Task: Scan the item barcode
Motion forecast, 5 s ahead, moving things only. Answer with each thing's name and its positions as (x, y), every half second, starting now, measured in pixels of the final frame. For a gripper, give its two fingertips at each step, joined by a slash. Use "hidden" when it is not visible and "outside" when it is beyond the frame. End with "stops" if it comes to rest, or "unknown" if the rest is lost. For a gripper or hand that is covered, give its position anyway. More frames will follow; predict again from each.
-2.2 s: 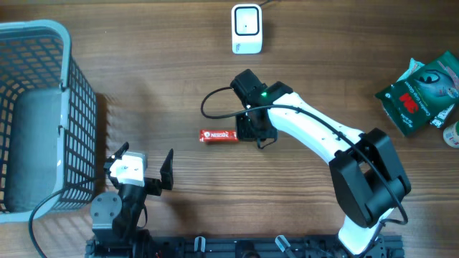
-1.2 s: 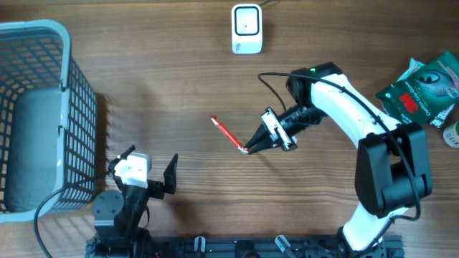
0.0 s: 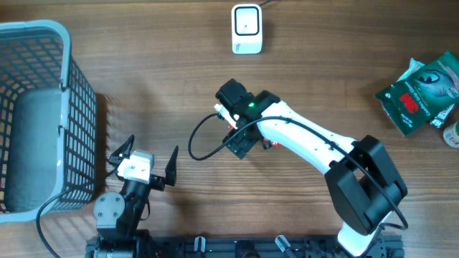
red Nescafe stick sachet: (255, 134) (255, 134) (263, 136) (263, 137) (257, 136) (241, 137) (237, 137) (234, 140) (224, 142) (218, 135) (226, 112)
robot's left gripper: (137, 137)/(175, 147) (128, 129)/(169, 140) (133, 134)/(171, 145) stops
robot's right gripper: (237, 147)/(258, 123) (244, 153)/(258, 134) (252, 155)/(271, 129) (257, 153)/(271, 136) (262, 140)/(262, 139) (243, 131)/(243, 131) (218, 144)/(242, 131) (232, 147)/(241, 141) (215, 150)/(216, 150) (211, 136)/(211, 137) (230, 126)/(230, 127)

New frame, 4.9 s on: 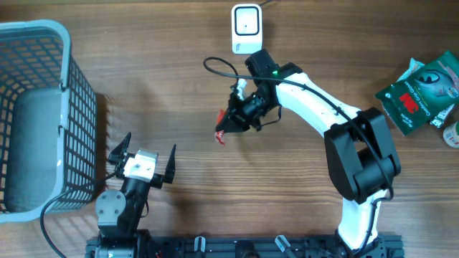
red Nescafe stick sachet: (220, 127) (248, 52) (255, 20) (301, 33) (388, 80) stops
green 3M gloves pack: (422, 93) (422, 93) (422, 93) (422, 93) (424, 93) (439, 101) stops
robot's right gripper: (219, 130)/(220, 130) (260, 44)/(261, 44) (251, 9)/(252, 9) (318, 25)/(318, 25) (383, 80)/(393, 85) (381, 11)/(417, 37) (363, 34)/(401, 59) outside (345, 80)/(401, 61) (346, 125)/(393, 115) (338, 126)/(381, 122)

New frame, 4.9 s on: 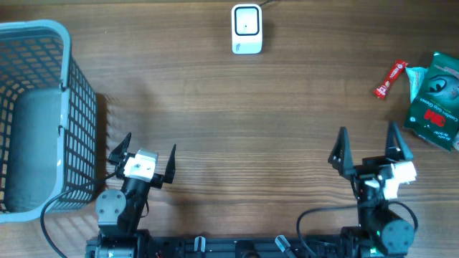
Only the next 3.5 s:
robot's left gripper: (134, 135)/(172, 146) (134, 135)/(172, 146) (134, 135)/(172, 146) (127, 134)/(167, 143) (119, 136)/(158, 138) stops
robot's right gripper: (343, 127)/(388, 121) (332, 131)/(370, 130) stops

